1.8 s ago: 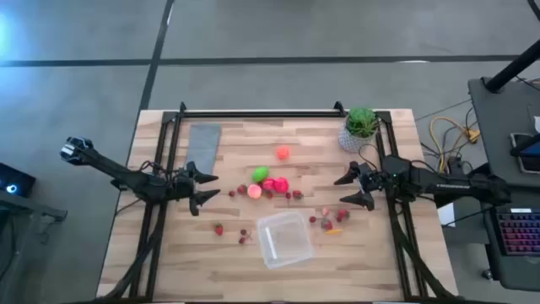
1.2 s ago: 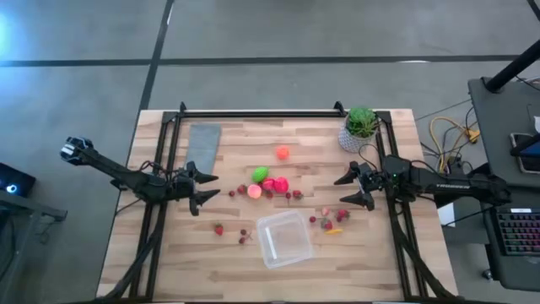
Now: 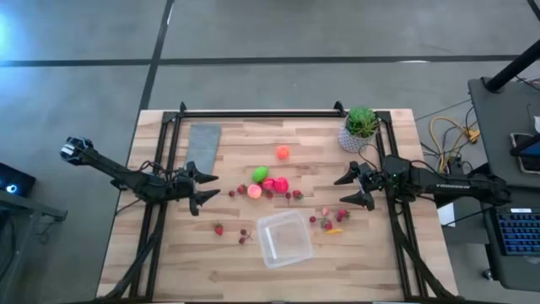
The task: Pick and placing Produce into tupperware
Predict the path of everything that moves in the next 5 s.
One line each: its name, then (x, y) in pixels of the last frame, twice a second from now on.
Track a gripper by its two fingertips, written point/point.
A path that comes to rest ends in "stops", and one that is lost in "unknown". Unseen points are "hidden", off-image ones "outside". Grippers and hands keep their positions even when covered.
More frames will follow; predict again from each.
robot's left gripper: (219, 180)/(221, 192) (219, 180)/(221, 192) (219, 180)/(221, 192) (218, 178)/(219, 187) (212, 169)/(208, 175) (210, 167)/(206, 173) (210, 164)/(206, 170) stops
robot's right gripper: (339, 199)/(334, 184) (339, 199)/(334, 184) (339, 199)/(334, 184) (337, 194)/(333, 178) (336, 194)/(333, 176) (343, 179)/(336, 167) (363, 157)/(351, 146) (363, 147)/(350, 141) (319, 154)/(326, 148) (304, 164)/(314, 153) (285, 163)/(289, 149)

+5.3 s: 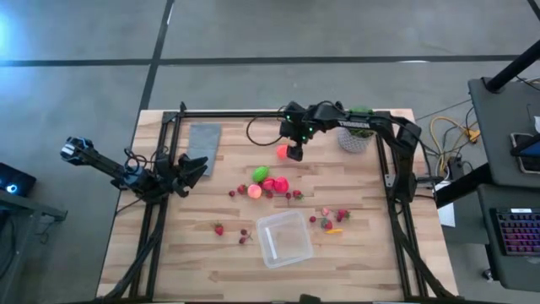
orange toy fruit: (283, 153) (282, 152) (281, 151) (280, 150) (279, 149) (279, 149) (278, 148) (284, 153) (296, 178) (296, 204) (291, 215)
robot's right gripper: (287, 155)/(290, 142) (287, 155)/(288, 143) (284, 157)/(285, 144) (279, 156)/(280, 142) (278, 158)/(279, 144) (281, 156)/(282, 145) (280, 155)/(282, 145) (285, 160)/(286, 148) (306, 188)/(306, 175) (294, 218)/(294, 205) (288, 228)/(290, 215)

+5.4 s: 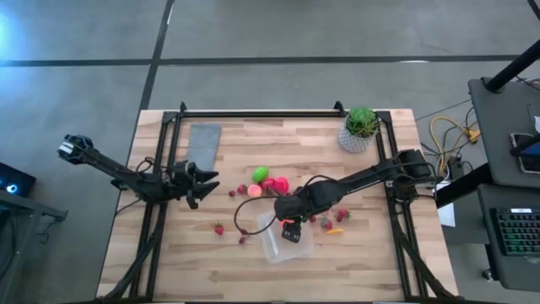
robot's left gripper: (220, 177)/(221, 185) (224, 196)/(224, 206) (220, 215)/(216, 227) (223, 226)/(216, 237) (223, 226)/(216, 237) (224, 224)/(218, 235) (225, 227)/(222, 234) (227, 227)/(223, 235) (228, 227)/(225, 235) stops
robot's right gripper: (287, 228)/(292, 214) (281, 215)/(289, 197) (298, 188)/(310, 171) (310, 195)/(322, 178) (315, 200)/(327, 183) (315, 199)/(328, 184) (314, 200)/(327, 184) stops

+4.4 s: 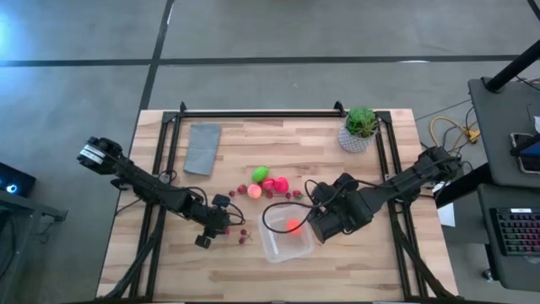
red strawberry: (225, 229) (225, 229) (233, 230) (260, 225) (271, 226) stops
robot's left gripper: (229, 225)/(225, 233) (229, 225)/(226, 232) (238, 227)/(235, 234) (265, 222)/(263, 229) (272, 222)/(271, 230) (272, 218)/(272, 231) (273, 213)/(272, 228) (270, 209)/(269, 225) (263, 212)/(262, 227) (261, 212)/(259, 227) (256, 208)/(254, 223)
robot's right gripper: (314, 202)/(327, 187) (314, 202)/(328, 187) (315, 205)/(330, 192) (326, 204)/(341, 189) (331, 203)/(345, 188) (340, 209)/(354, 194) (352, 245)/(359, 225) (361, 230)/(366, 212) (350, 216)/(354, 199) (353, 218)/(350, 200) (348, 219)/(347, 201)

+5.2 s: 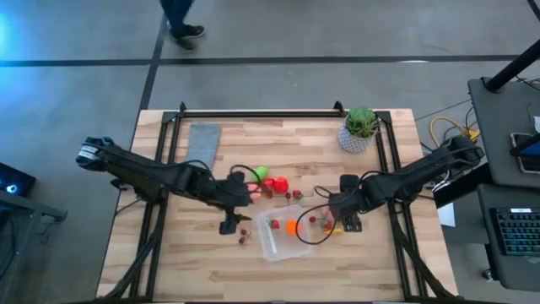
robot's left gripper: (253, 202)/(251, 216) (228, 194)/(228, 205) (220, 192)/(220, 203) (222, 188)/(223, 198) stops

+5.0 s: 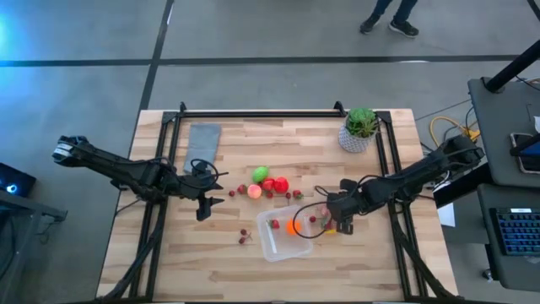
red strawberry: (332, 213) (305, 213) (276, 227) hidden (276, 242) stops
robot's left gripper: (223, 189)/(225, 199) (223, 189)/(225, 199) (223, 189)/(224, 199) (223, 188)/(224, 199) (228, 184)/(229, 194) (234, 186)/(234, 196) (233, 189)/(233, 199) (233, 189)/(233, 198) (234, 191)/(234, 196) (238, 189)/(238, 193) (242, 192)/(242, 196)
robot's right gripper: (335, 214)/(336, 206) (303, 220)/(305, 211) (280, 236)/(283, 225) (273, 235)/(280, 218) (287, 214)/(295, 197) (308, 202)/(317, 186) (319, 198)/(328, 184) stops

